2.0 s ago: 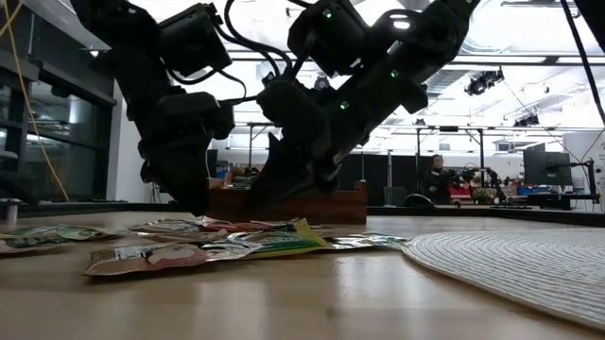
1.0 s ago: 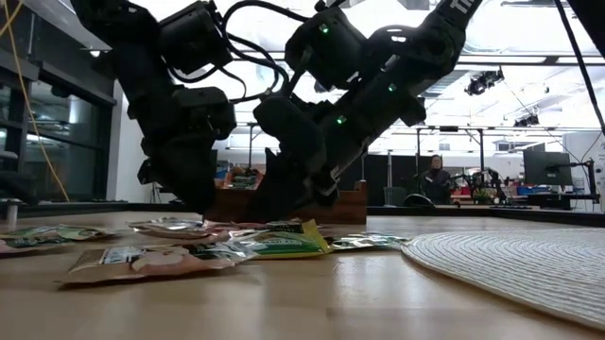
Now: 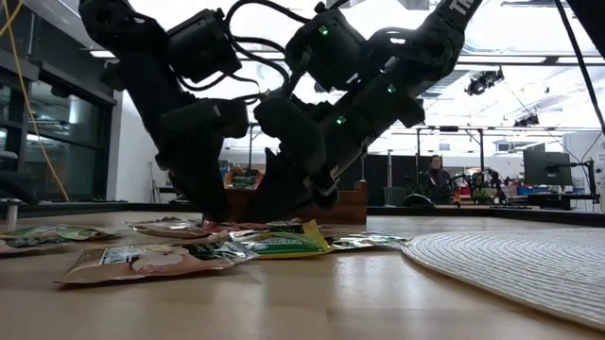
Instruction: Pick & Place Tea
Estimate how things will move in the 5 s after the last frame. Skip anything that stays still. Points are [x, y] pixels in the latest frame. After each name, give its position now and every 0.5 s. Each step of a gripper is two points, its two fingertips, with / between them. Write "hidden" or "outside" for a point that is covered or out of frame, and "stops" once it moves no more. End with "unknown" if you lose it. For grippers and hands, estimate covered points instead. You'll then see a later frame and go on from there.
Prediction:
red tea packet: [233, 229] [233, 229] [233, 229] [234, 229] [236, 228] [236, 219] [238, 202] [247, 161] [235, 142] [236, 153] [237, 165]
robot's left gripper: [224, 221]/[227, 215] [229, 223]/[225, 220] [233, 228]/[230, 222] [230, 236]/[227, 232] [221, 238]/[221, 238] [226, 233]/[226, 233] [245, 195]/[245, 195] [257, 141]/[257, 141] [241, 127]/[241, 127] [252, 131]/[252, 131] [240, 152]/[240, 152]
robot's right gripper: [244, 230]/[244, 230] [244, 232]/[244, 232] [243, 230]/[243, 230] [243, 230]/[243, 230] [243, 230]/[243, 230] [242, 210]/[242, 210] [283, 159]/[283, 159] [351, 123]/[351, 123] [372, 113]/[372, 113] [386, 109]/[386, 109] [386, 109]/[386, 109]

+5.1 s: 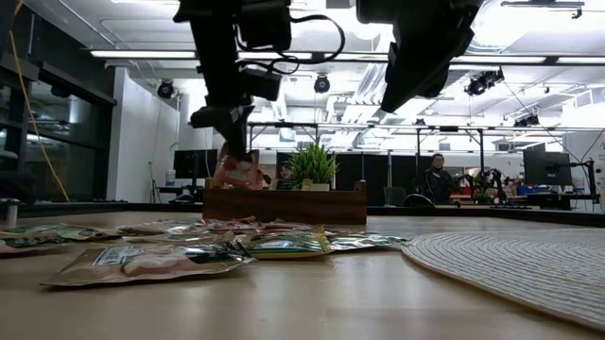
red tea packet: [237, 167] [238, 178] [241, 186] [241, 193] hidden hidden hidden hidden hidden hidden hidden
red tea packet: [227, 226] [227, 226] [227, 226] [227, 226] [227, 226] [227, 226] [227, 226] [227, 227] [231, 226] [240, 228] [248, 230]
robot's left gripper: [242, 153]/[242, 153] [240, 162]/[240, 162] [245, 167]/[245, 167] [249, 169]/[248, 171] [235, 165]/[233, 168] [216, 172]/[216, 172] [205, 210]/[205, 210] [204, 218]/[204, 218] [216, 211]/[216, 211] [224, 235]/[224, 235] [216, 245]/[216, 245]
robot's right gripper: [386, 109]/[386, 109] [386, 108]/[386, 108] [384, 107]/[384, 107] [383, 107]/[383, 107] [383, 107]/[383, 107] [329, 86]/[329, 86] [302, 139]/[302, 139] [291, 143]/[291, 143] [292, 144]/[292, 144] [295, 147]/[296, 148] [308, 179]/[312, 183]

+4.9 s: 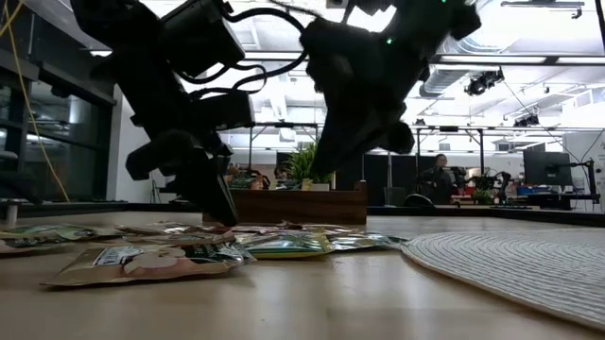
red tea packet: [248, 230] [248, 230] [251, 228] [251, 228] [250, 228] [261, 203] [307, 123] [353, 104] [372, 90] [355, 84] [344, 82]
robot's left gripper: [218, 243]/[218, 243] [215, 246]/[215, 246] [221, 244]/[221, 244] [220, 244]/[220, 244] [221, 231]/[221, 231] [208, 176]/[208, 176] [267, 119]/[267, 119] [308, 72]/[308, 72] [330, 42]/[332, 34] [328, 47]/[333, 30] [344, 72]/[349, 57]
robot's right gripper: [315, 173]/[318, 175] [277, 195]/[297, 209] [259, 210]/[286, 231] [274, 223]/[284, 230] [277, 224]/[277, 224] [280, 200]/[280, 200] [330, 103]/[330, 103] [370, 67]/[370, 67] [385, 74]/[385, 74] [364, 68]/[364, 68] [357, 64]/[357, 64]

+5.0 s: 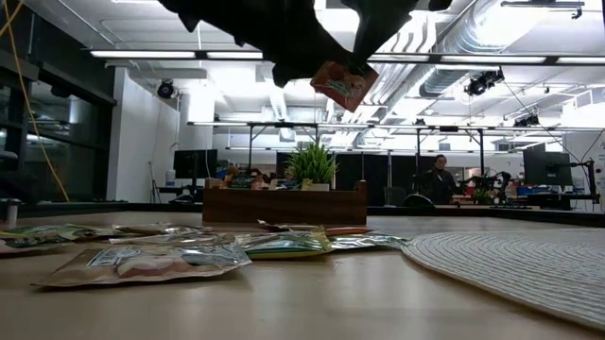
red tea packet: [344, 82] [344, 83] [340, 90] [299, 124] [266, 150] [251, 165] [245, 178] [241, 194] hidden hidden hidden
robot's left gripper: [344, 72]/[349, 57] [347, 65]/[348, 60] [343, 70]/[343, 70] [303, 121]/[303, 121] [267, 138]/[267, 138] [254, 152]/[254, 152] [247, 161]/[247, 161] [239, 168]/[244, 166] [239, 151]/[246, 148] [249, 125]/[249, 117] [198, 153]/[194, 146]
robot's right gripper: [357, 64]/[357, 64] [357, 65]/[357, 65] [360, 65]/[359, 65] [406, 64]/[405, 64] [433, 82]/[433, 86] [427, 75]/[426, 81] [424, 73]/[424, 80] [420, 71]/[420, 78] [383, 62]/[385, 74] [332, 105]/[336, 119] [282, 118]/[289, 133]

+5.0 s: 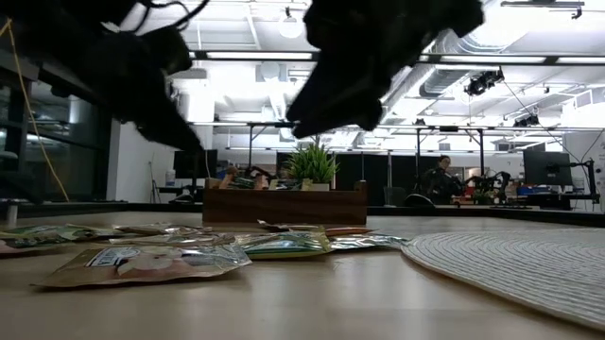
beige foil tea packet: [157, 230] [157, 230] [157, 230] [157, 232] [159, 234] [164, 235] [164, 235] [177, 234] [183, 233] [209, 211] [265, 171]
robot's left gripper: [203, 151]/[200, 143] [143, 182]/[143, 179] [157, 207]/[157, 207] [138, 247]/[138, 247] [91, 270]/[91, 270] [123, 263]/[123, 263] [126, 262]/[126, 262] [150, 256]/[150, 256] [159, 252]/[159, 252] [166, 247]/[163, 247] [189, 167]/[183, 167]
robot's right gripper: [286, 119]/[293, 135] [249, 133]/[258, 146] [262, 154]/[271, 165] [265, 155]/[274, 167] [236, 144]/[243, 159] [226, 183]/[243, 202] [220, 193]/[241, 217] [212, 219]/[236, 244] [218, 228]/[231, 242] [228, 217]/[229, 218] [243, 203]/[243, 203]

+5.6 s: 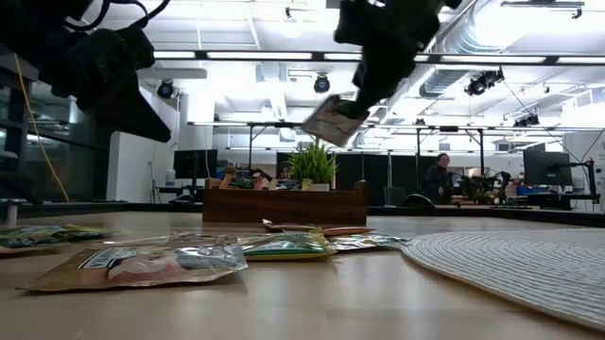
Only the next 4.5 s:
beige foil tea packet: [335, 121] [348, 135] [344, 149] [337, 162] [335, 174] [336, 183] [338, 192] stops
robot's left gripper: [169, 138]/[169, 133] [178, 131]/[179, 126] [177, 133]/[178, 128] [172, 138]/[173, 133] [169, 142]/[169, 137] [162, 147]/[162, 142] [114, 162]/[108, 156] [38, 203]/[28, 199] [30, 257]/[17, 257] [46, 254]/[36, 255]
robot's right gripper: [354, 115]/[354, 115] [367, 130]/[367, 130] [349, 133]/[349, 133] [350, 151]/[350, 151] [348, 162]/[348, 162] [349, 162]/[346, 161] [342, 145]/[336, 144] [205, 60]/[212, 74] [147, 129]/[163, 145] [127, 170]/[161, 198]

